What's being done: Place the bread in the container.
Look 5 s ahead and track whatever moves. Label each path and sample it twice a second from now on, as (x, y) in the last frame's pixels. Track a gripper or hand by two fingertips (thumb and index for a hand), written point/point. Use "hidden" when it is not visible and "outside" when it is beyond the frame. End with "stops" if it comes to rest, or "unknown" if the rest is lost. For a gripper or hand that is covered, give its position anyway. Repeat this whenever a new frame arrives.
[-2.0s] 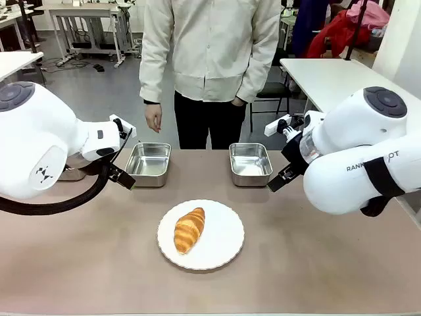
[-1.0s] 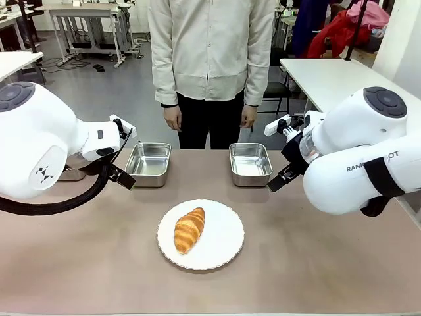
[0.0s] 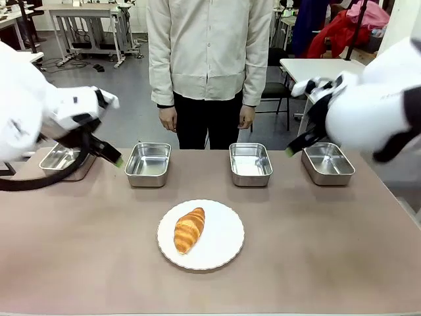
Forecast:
robot's left gripper: (120, 166)/(98, 154) (63, 145)/(51, 133) (67, 144)/(54, 132) (29, 126)/(19, 115) outside outside outside stops
robot's right gripper: (312, 142)/(289, 152) (344, 122)/(329, 129) (345, 122)/(329, 130) (359, 114)/(344, 122) (375, 101)/(364, 107) (385, 93)/(374, 98) stops

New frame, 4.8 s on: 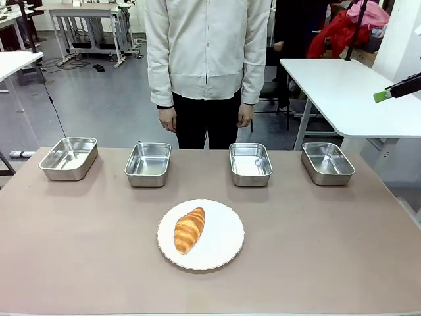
pink garment: (368, 14) (368, 14) (374, 9) (371, 10) (370, 9) hidden (281, 2) hidden hidden (101, 42) (57, 30)

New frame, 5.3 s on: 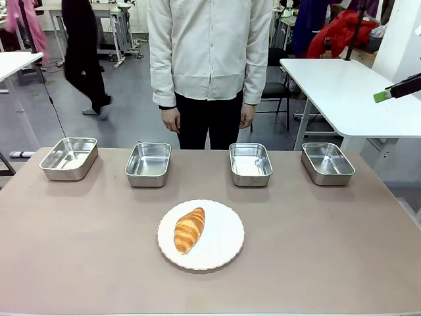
hand on the left: (179, 129)/(178, 132) (177, 129)/(175, 132) (176, 129)/(175, 132) (177, 129)/(176, 132) (177, 129)/(176, 132) (177, 129)/(176, 132) (177, 129)/(176, 132) (178, 129)/(176, 132) (161, 131)/(155, 137) (161, 138)/(155, 144) (162, 139)/(155, 144)
hand on the right: (242, 124)/(241, 128) (241, 124)/(240, 128) (241, 125)/(239, 129) (241, 125)/(239, 129) (241, 125)/(239, 129) (241, 125)/(240, 129) (241, 125)/(240, 129) (241, 124)/(240, 128) (244, 124)/(243, 128) (255, 123)/(253, 127) (267, 123)/(264, 127)

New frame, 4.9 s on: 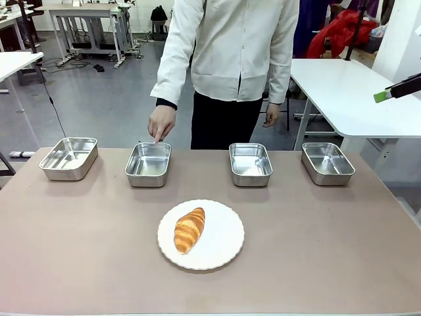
hand on the right: (267, 122)/(264, 126) (266, 125)/(262, 129) (265, 125)/(263, 129) (246, 126)/(244, 129) (240, 124)/(239, 128) stops
robot's left gripper: outside outside outside (13, 70)/outside (115, 124)/(89, 119) (144, 151)/(117, 145) (152, 160)/(124, 154) (182, 203)/(153, 198) (194, 212)/(164, 207) (199, 215)/(169, 210) (205, 231)/(175, 225)

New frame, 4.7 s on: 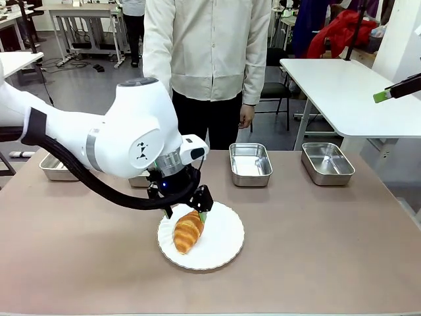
croissant: (189, 230) (189, 230) (189, 230) (188, 231) (186, 221) (175, 183) (155, 153) (142, 143) (139, 142) (143, 150) (147, 159)
robot's left gripper: (202, 221)/(171, 216) (205, 235)/(175, 228) (203, 240)/(176, 231) (197, 239)/(180, 232) (197, 238)/(180, 231) (192, 192)/(174, 187) (147, 139)/(130, 135) (147, 146)/(132, 143) (149, 150)/(134, 147) (151, 158)/(137, 155) (155, 157)/(137, 154)

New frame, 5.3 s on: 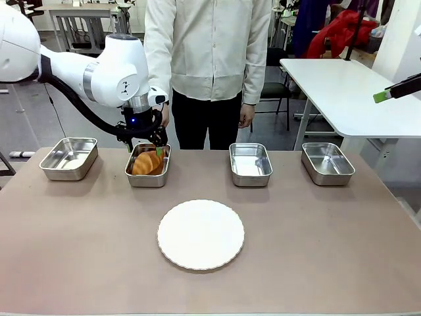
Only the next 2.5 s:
hand on the left: (161, 135)/(155, 144) (161, 135)/(155, 144) (161, 135)/(155, 143) (161, 135)/(155, 143) (162, 129)/(157, 136) (170, 123)/(168, 128)
robot's left gripper: (157, 156)/(132, 152) (157, 151)/(132, 147) (158, 154)/(132, 150) (158, 154)/(132, 150) (152, 149)/(126, 145) (114, 160)/(81, 155)

